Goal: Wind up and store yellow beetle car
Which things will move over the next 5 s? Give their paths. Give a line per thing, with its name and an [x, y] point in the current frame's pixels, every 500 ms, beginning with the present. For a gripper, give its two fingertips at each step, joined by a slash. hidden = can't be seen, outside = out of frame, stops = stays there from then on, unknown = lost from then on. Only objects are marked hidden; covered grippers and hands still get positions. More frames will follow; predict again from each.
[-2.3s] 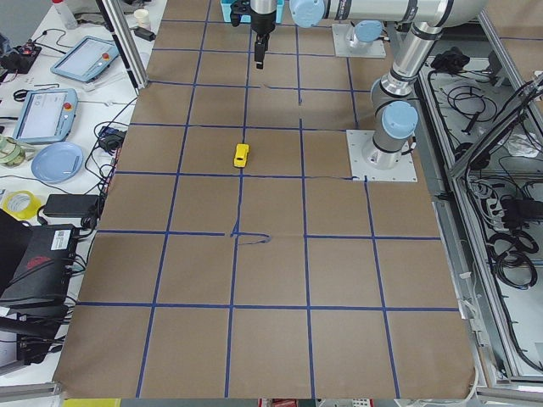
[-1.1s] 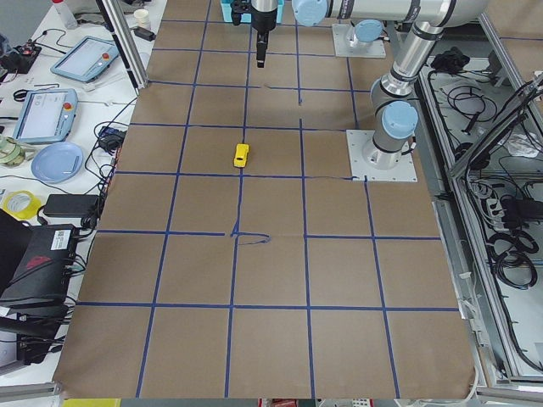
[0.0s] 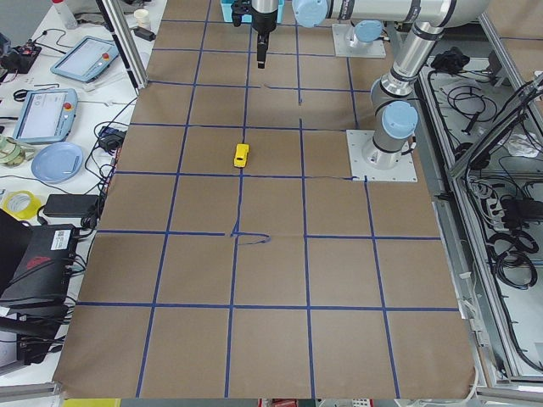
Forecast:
right gripper: [261, 68]/[261, 60] [260, 70]/[260, 62] [256, 80]/[260, 72] [244, 106]/[260, 98] [234, 130]/[258, 123] [226, 141]/[250, 141] [226, 149]/[250, 150] [228, 152]/[249, 153] [230, 153]/[248, 153] stops

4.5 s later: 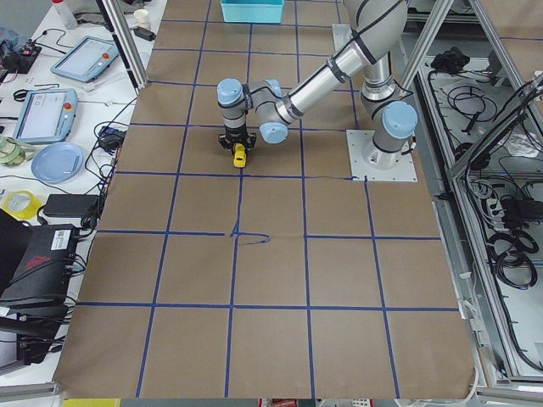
yellow beetle toy car: [239, 155] [239, 156] [239, 159] [240, 166] [240, 172] [241, 170] [242, 159] [241, 124] [241, 95] [240, 82] [240, 74]
right gripper: [232, 153]/[246, 153] [232, 154]/[246, 154] [233, 157]/[246, 157] [233, 164]/[247, 164] [233, 171]/[247, 171] [230, 174]/[250, 173] [228, 176]/[253, 175] [228, 176]/[253, 174] [227, 175]/[253, 173] [226, 174]/[252, 170] [222, 160]/[247, 155]

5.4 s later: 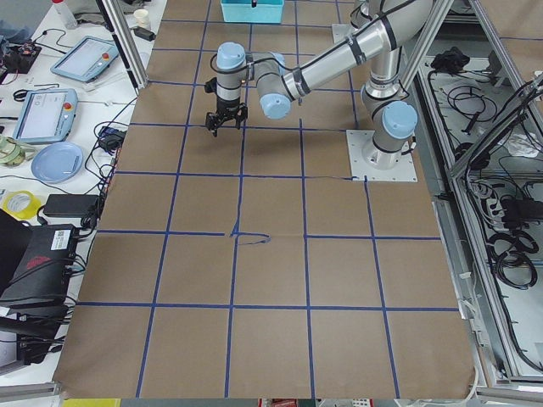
yellow beetle toy car: hidden hidden [240, 74] [240, 74] [240, 74] [241, 74] [243, 75] [239, 59] [232, 36] hidden hidden
right gripper: [215, 137]/[238, 129] [228, 107]/[244, 97] [250, 79]/[255, 70] [258, 68]/[259, 60] [261, 64]/[261, 57] stops
left gripper: [254, 7]/[242, 0] [253, 28]/[236, 21] [252, 46]/[233, 43] [252, 59]/[233, 58] [253, 67]/[235, 67] [253, 71]/[235, 70] [252, 73]/[237, 72] [246, 56]/[235, 54] [240, 33]/[229, 31] outside outside

